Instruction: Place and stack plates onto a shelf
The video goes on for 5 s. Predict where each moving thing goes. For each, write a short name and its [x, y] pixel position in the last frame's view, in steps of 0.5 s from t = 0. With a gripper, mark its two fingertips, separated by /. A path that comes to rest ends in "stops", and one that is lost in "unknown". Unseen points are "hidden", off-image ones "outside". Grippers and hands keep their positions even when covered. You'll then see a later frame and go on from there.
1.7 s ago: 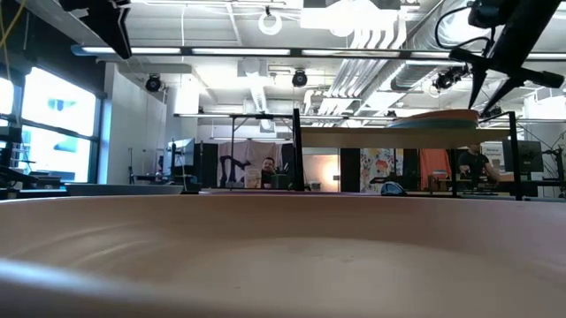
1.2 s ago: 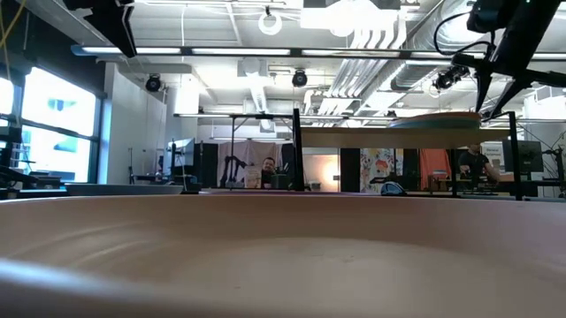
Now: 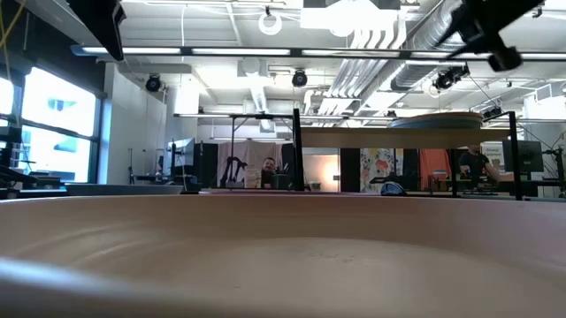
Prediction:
robot's left gripper: [123, 61]/[122, 60] [175, 67]/[172, 67] [197, 108]/[192, 109] [203, 139]/[199, 139] [213, 159]/[215, 159] [213, 179]/[217, 178] [215, 179]/[221, 178] [214, 189]/[220, 188] [213, 195]/[219, 194] [213, 201]/[217, 201] [216, 197]/[216, 197]
robot's right gripper: [431, 50]/[437, 59] [402, 13]/[404, 25] [399, 18]/[402, 30] stops

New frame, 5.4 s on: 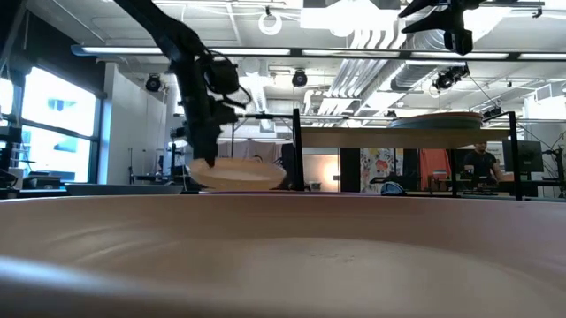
tan plate: [236, 174] [204, 124] [178, 80] [184, 56] [190, 58] [197, 67] [204, 72] [214, 70] [223, 69] [229, 67] [244, 64]
robot's left gripper: [211, 166]/[211, 166] [188, 117]/[188, 116] [176, 82]/[176, 82] [182, 66]/[182, 65] [191, 58]/[191, 58] [197, 71]/[197, 71] [199, 73]/[199, 73] [208, 71]/[209, 71] [218, 69]/[218, 69] [219, 68]/[219, 68] [221, 67]/[223, 64]
robot's right gripper: [399, 19]/[402, 30] [394, 13]/[397, 25] [354, 5]/[357, 24] outside/[318, 10] outside [285, 3]/[292, 18] [261, 41]/[271, 54] [265, 53]/[276, 66] [272, 61]/[279, 69] [280, 70]/[280, 70] [288, 76]/[288, 76]

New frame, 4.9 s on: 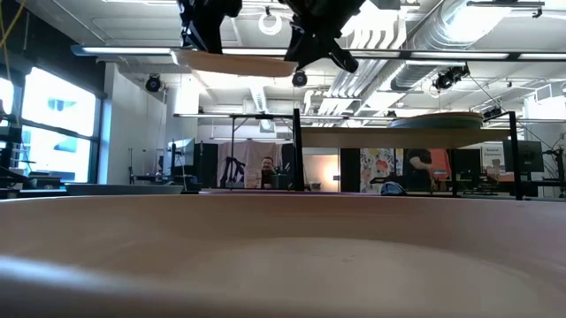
tan plate: [234, 64] [285, 65] [347, 60] [401, 57] [422, 66] [443, 74] [440, 89] [433, 104] [429, 111] stops
robot's left gripper: [220, 68]/[221, 65] [228, 43]/[229, 38] stops
robot's right gripper: [284, 73]/[284, 73] [317, 77]/[317, 77] [387, 53]/[387, 53] [446, 39]/[446, 39] [477, 44]/[477, 44] [497, 70]/[497, 70] [484, 96]/[484, 96] [471, 108]/[471, 108] [468, 112]/[468, 112] [466, 111]/[471, 113] [462, 106]/[469, 109]

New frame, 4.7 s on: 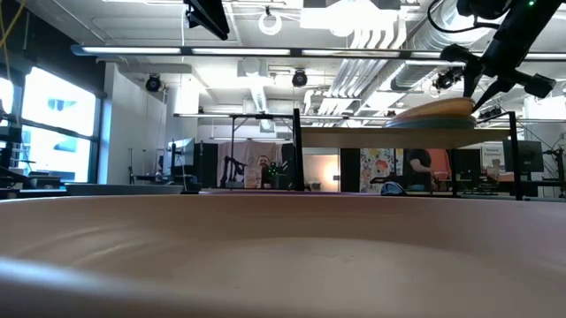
robot's left gripper: [227, 40]/[228, 36] [227, 40]/[228, 36] [227, 40]/[228, 36] [227, 40]/[228, 36] [227, 40]/[229, 35] [228, 40]/[229, 35] [228, 40]/[229, 35] [225, 45]/[227, 41] [223, 50]/[225, 46] [228, 49]/[231, 45] [233, 50]/[236, 46]
robot's right gripper: [464, 108]/[471, 111] [461, 107]/[468, 110] [463, 108]/[470, 111] [463, 109]/[469, 112] [459, 107]/[465, 110] [458, 107]/[465, 110] [452, 105]/[466, 111] [450, 94]/[465, 104] [458, 99]/[474, 108] [468, 105]/[485, 113] [466, 104]/[484, 112]

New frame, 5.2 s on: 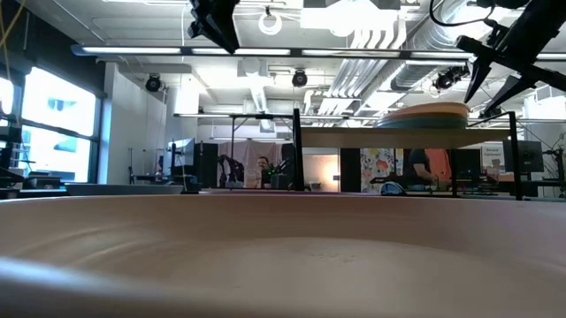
robot's left gripper: [234, 54]/[238, 51] [238, 64]/[241, 62] [238, 64]/[241, 62] [237, 65]/[240, 62] [237, 65]/[240, 63] [237, 65]/[240, 63] [217, 72]/[220, 70] [178, 70]/[180, 67] [110, 74]/[108, 69] [30, 98]/[15, 92] outside
robot's right gripper: [466, 104]/[483, 111] [463, 110]/[481, 116] [435, 94]/[449, 104] [401, 87]/[413, 99] [391, 102]/[404, 114] [398, 107]/[411, 117] [387, 89]/[398, 101] [383, 63]/[391, 80] [387, 53]/[397, 73] [377, 59]/[389, 83] [372, 50]/[384, 79]

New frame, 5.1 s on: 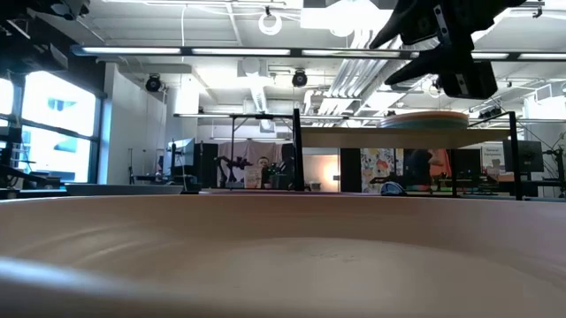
tan plate: hidden hidden hidden hidden hidden hidden [9, 131] [49, 81] [138, 40] [208, 57] [222, 70]
robot's left gripper: outside outside outside outside outside outside outside [74, 116]/[74, 115] [170, 66]/[170, 66] [196, 68]/[196, 68] [204, 65]/[204, 65]
robot's right gripper: [371, 53]/[384, 82] [370, 56]/[383, 85] [370, 57]/[383, 85] [370, 57]/[383, 85] [370, 56]/[383, 85] [368, 57]/[382, 85] [374, 54]/[387, 83] [345, 33]/[353, 63] outside/[308, 16] outside/[305, 11] [309, 3]/[316, 12]

